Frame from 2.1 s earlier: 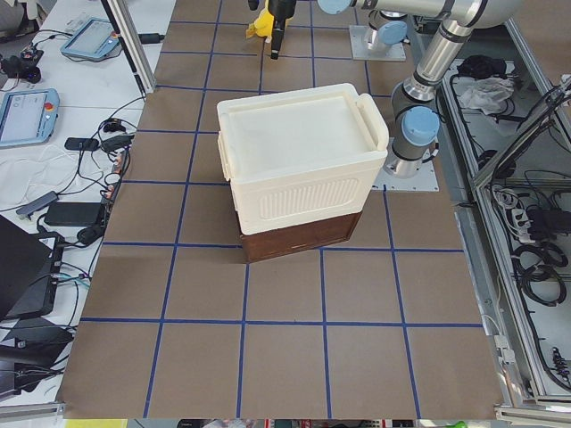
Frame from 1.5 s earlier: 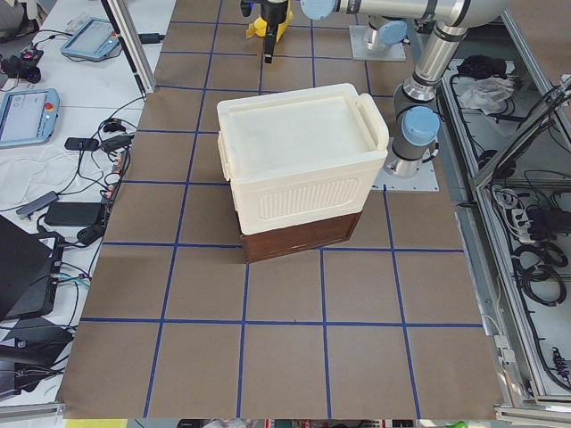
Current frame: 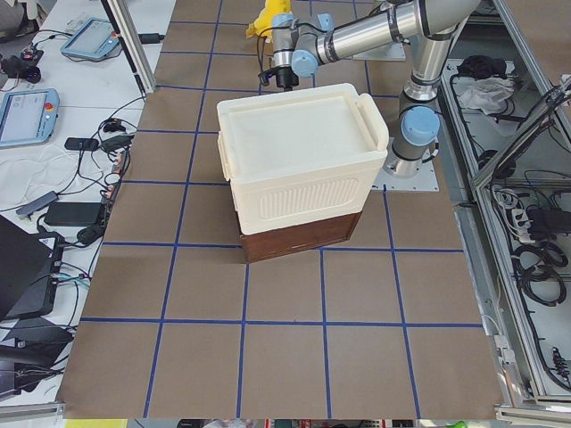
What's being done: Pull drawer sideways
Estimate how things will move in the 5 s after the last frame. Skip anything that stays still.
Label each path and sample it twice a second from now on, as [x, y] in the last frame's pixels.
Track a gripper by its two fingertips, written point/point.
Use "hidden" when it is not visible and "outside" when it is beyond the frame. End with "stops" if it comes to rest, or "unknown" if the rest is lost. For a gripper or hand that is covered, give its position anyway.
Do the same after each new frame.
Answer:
robot gripper: [286, 122]/[286, 116] [276, 129]/[276, 122] [270, 135]/[270, 129] [268, 142]/[268, 136] [266, 144]/[266, 138] [266, 145]/[266, 139] stops

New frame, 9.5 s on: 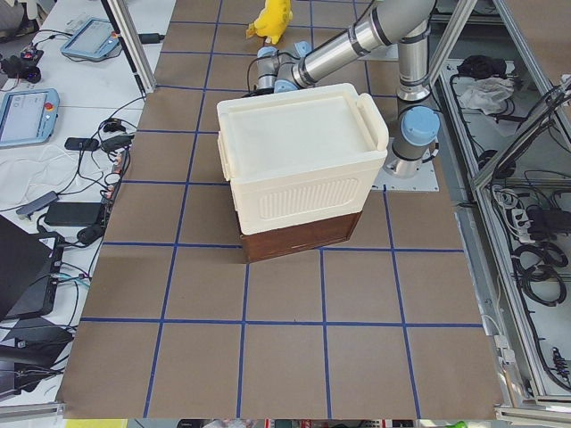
robot gripper: [266, 135]/[266, 133] [265, 130]/[265, 129] [264, 127]/[264, 125] [264, 126]/[264, 123] [263, 125]/[263, 121] [263, 124]/[263, 119] [262, 123]/[262, 117] [264, 108]/[265, 101] [267, 89]/[268, 83] [270, 72]/[270, 66] [272, 69]/[273, 63]

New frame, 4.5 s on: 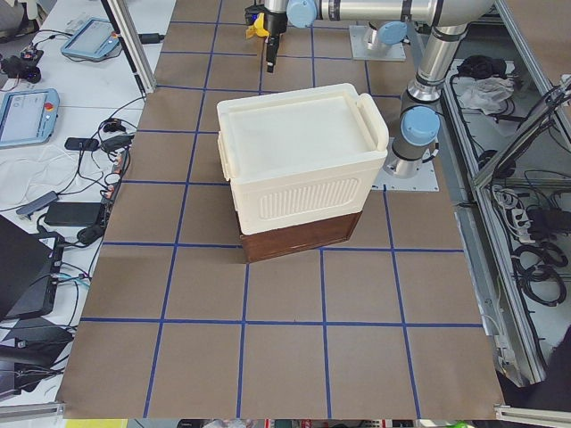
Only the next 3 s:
robot gripper: [269, 72]/[270, 66] [272, 69]/[272, 63] [274, 67]/[275, 60] [273, 65]/[273, 59] [268, 64]/[269, 58] [263, 64]/[264, 57] [260, 63]/[261, 57]

